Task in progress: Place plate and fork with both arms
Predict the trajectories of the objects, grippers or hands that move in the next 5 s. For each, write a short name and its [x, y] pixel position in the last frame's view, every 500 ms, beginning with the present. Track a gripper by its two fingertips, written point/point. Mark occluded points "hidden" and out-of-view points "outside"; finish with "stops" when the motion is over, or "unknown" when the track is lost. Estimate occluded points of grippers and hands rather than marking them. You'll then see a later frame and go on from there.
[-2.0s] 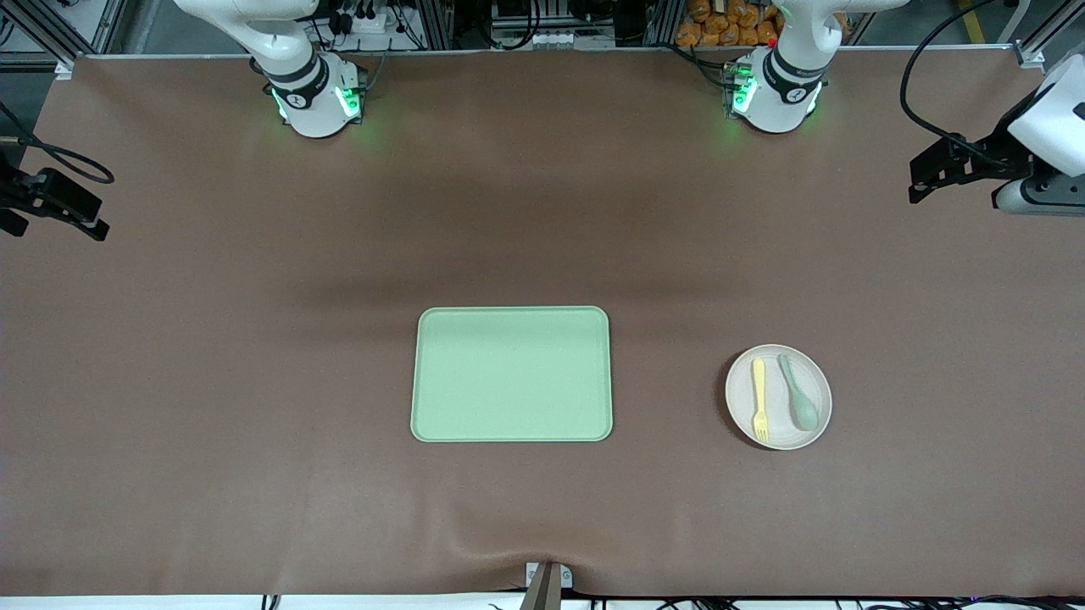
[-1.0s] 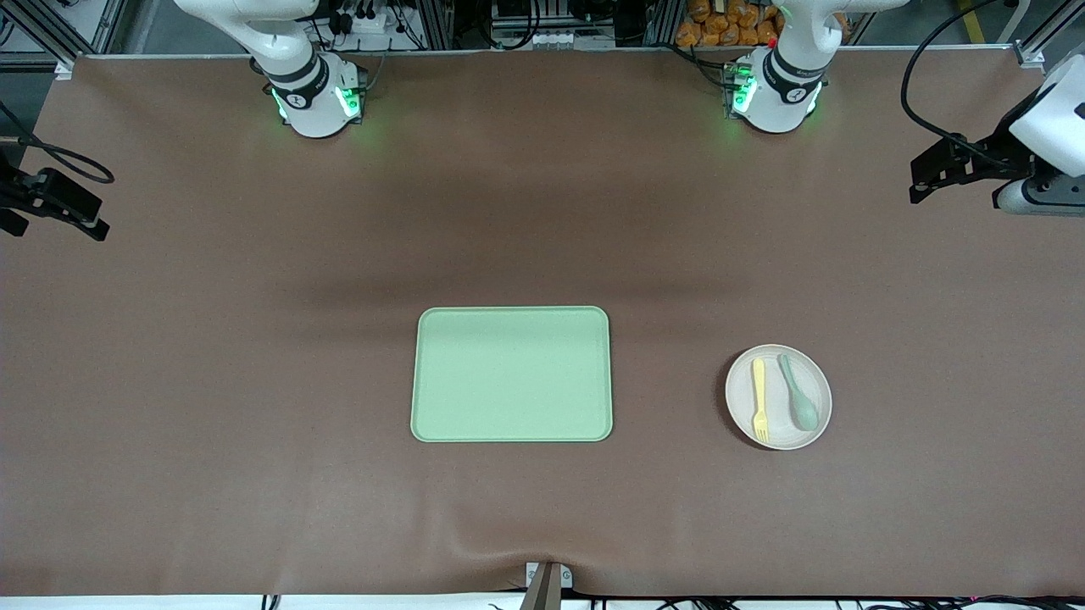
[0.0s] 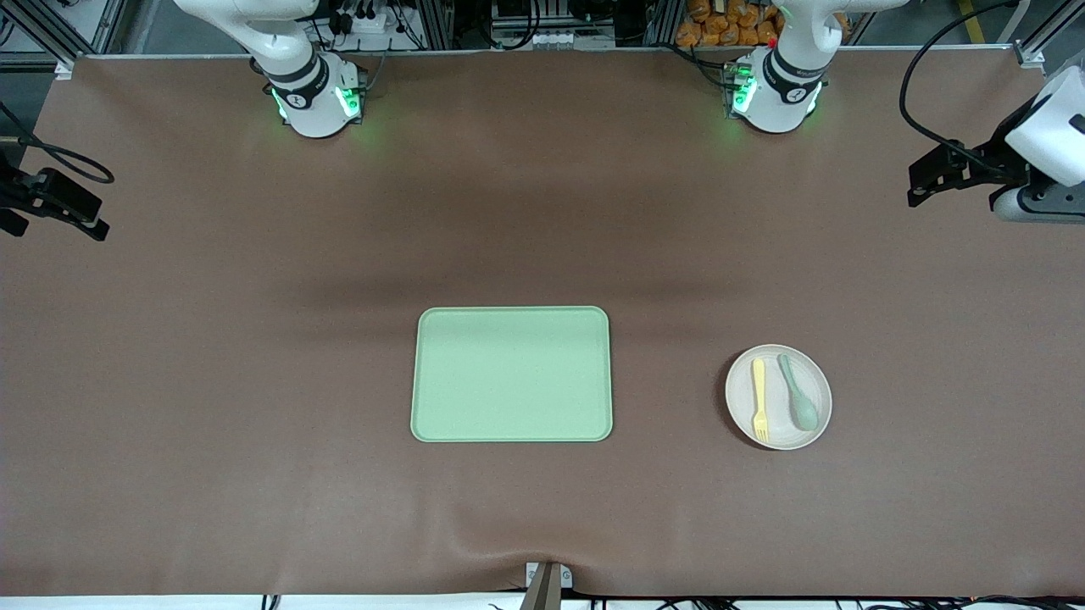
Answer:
robot's left gripper: [912, 202]/[987, 205] [890, 241]/[957, 243] [862, 314]/[919, 313] [847, 358]/[897, 355] [820, 382]/[865, 378] [807, 391]/[850, 382] [794, 381]/[835, 371] stops

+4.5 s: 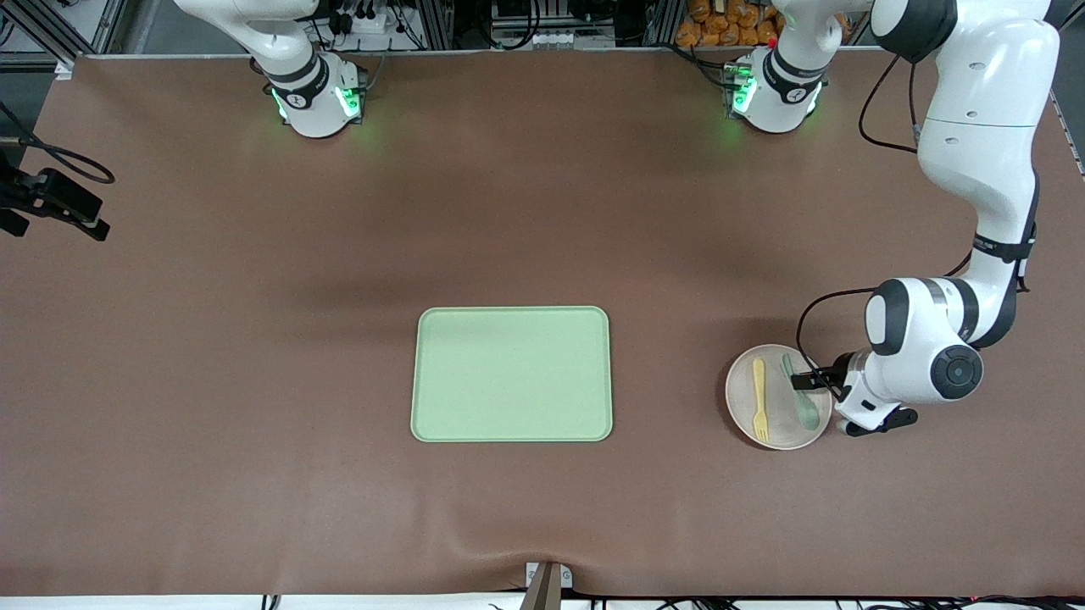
round beige plate: [778, 396] [778, 396] [778, 396] [780, 394] [781, 392] [777, 393] [770, 396] [763, 401] [740, 405] [683, 395] [617, 375]
yellow fork: [759, 400] [759, 400] [759, 400] [760, 396] [761, 393] [757, 393] [751, 395] [743, 401] [720, 403] [663, 392] [600, 373]
pale green spoon: [798, 395] [798, 395] [800, 395] [802, 393] [803, 392] [800, 394] [793, 398] [788, 406] [765, 410] [708, 400] [640, 378]
robot's left gripper: [797, 379]/[838, 369] [798, 378]/[838, 369] [814, 376]/[855, 367] [804, 376]/[844, 367] [812, 374]/[825, 372] [818, 376]/[824, 375] [821, 381]/[824, 381] [813, 392]/[816, 392] [790, 397]/[793, 397] [731, 388]/[734, 388] [665, 364]/[667, 364]

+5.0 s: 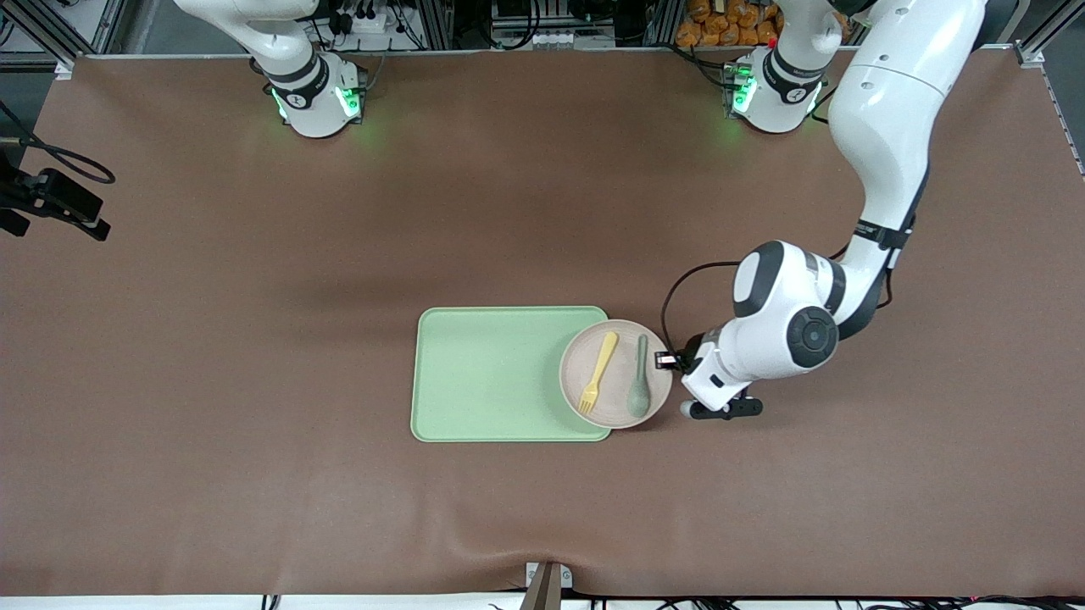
round beige plate: [615, 374] [569, 382] [533, 376] stops
yellow fork: [598, 373] [554, 384] [518, 378] stops
pale green spoon: [639, 378] [596, 383] [559, 375] [561, 378] [558, 374] stops
robot's left gripper: [664, 364]/[667, 364] [616, 366]/[619, 366] [577, 360]/[579, 360] [579, 362]/[582, 361] [576, 359]/[578, 359] [573, 359]/[581, 358] [559, 367]/[595, 361] [603, 387]/[648, 378] [707, 400]/[757, 387] [778, 363]/[833, 349] [826, 282]/[889, 272]
robot's right gripper: [27, 235]/[102, 239] [27, 235]/[102, 239] [27, 235]/[102, 239] [29, 236]/[103, 240] [30, 237]/[105, 240] [31, 237]/[106, 240] [35, 239]/[109, 242] [90, 260]/[158, 258] [126, 279]/[190, 273] [230, 342]/[289, 329] [344, 397]/[398, 385]

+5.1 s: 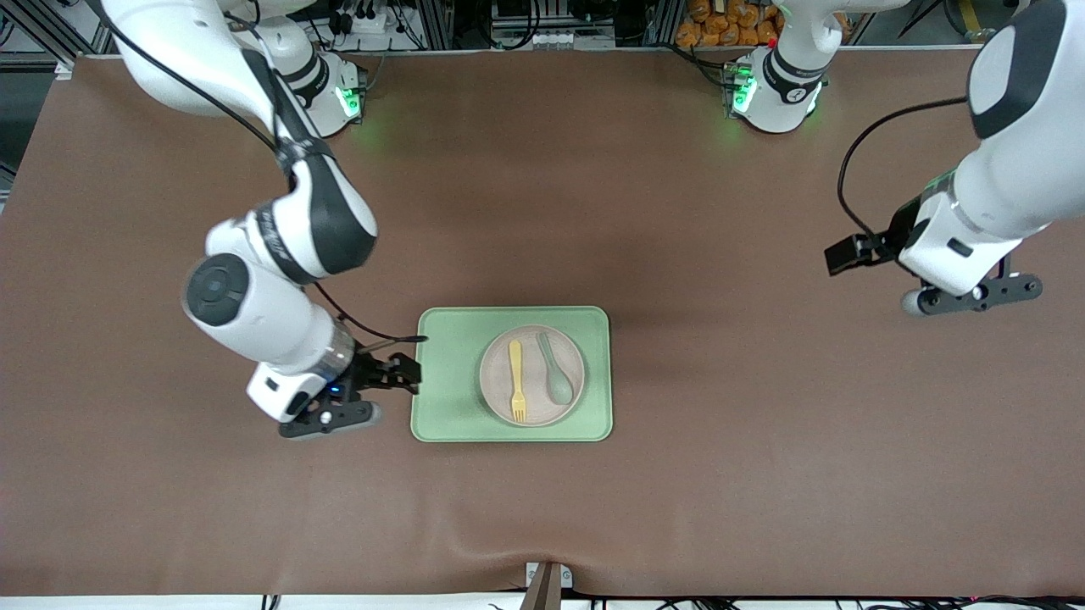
yellow fork: [517, 381] [517, 381] [517, 381] [517, 381] [517, 381] [517, 381] [517, 381] [520, 381] [517, 381] [495, 385] [473, 388]
robot's left gripper: [833, 267]/[896, 257] [858, 228]/[925, 221] [853, 214]/[923, 208] [866, 208]/[938, 206] [893, 198]/[967, 200] [894, 192]/[970, 197] [899, 193]/[975, 197] [892, 192]/[967, 196] stops
robot's right gripper: [362, 404]/[415, 392] [449, 404]/[498, 393] [487, 400]/[524, 389] [500, 391]/[531, 380] [502, 387]/[528, 379] [505, 384]/[529, 376] [510, 382]/[526, 377] [514, 382]/[522, 380] [509, 380]/[517, 378] [494, 385]/[502, 383] [459, 391]/[467, 389]

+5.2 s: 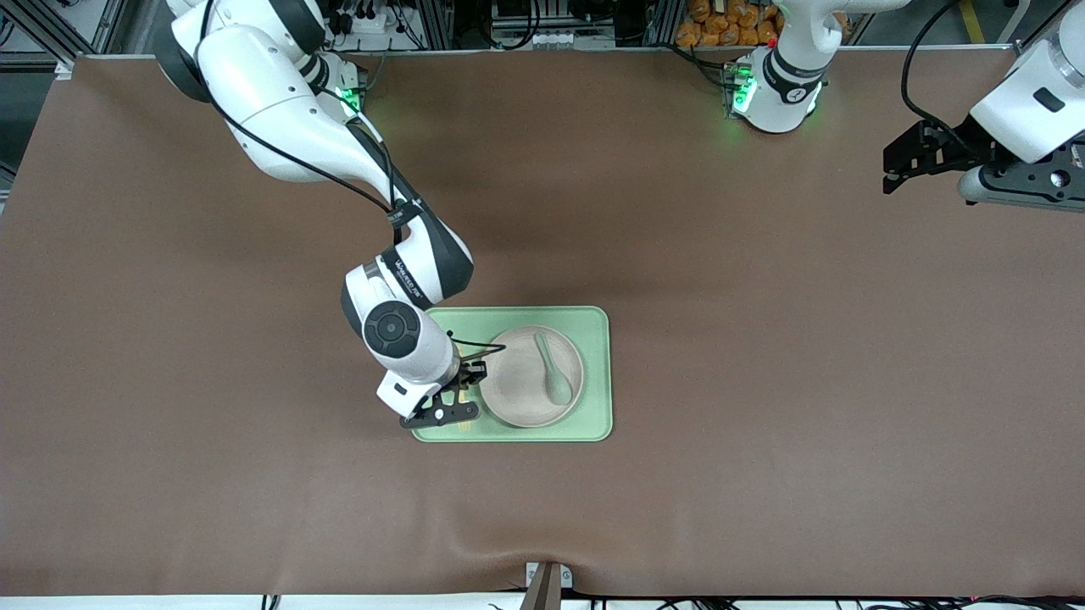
robot's right gripper: [456, 387]/[464, 385] [451, 372]/[459, 371] [440, 375]/[468, 369] [396, 387]/[445, 382] [333, 392]/[386, 389] [274, 373]/[333, 372] [130, 300]/[202, 301] [82, 236]/[156, 234] [62, 251]/[137, 250] [55, 263]/[131, 261] [34, 262]/[110, 262]

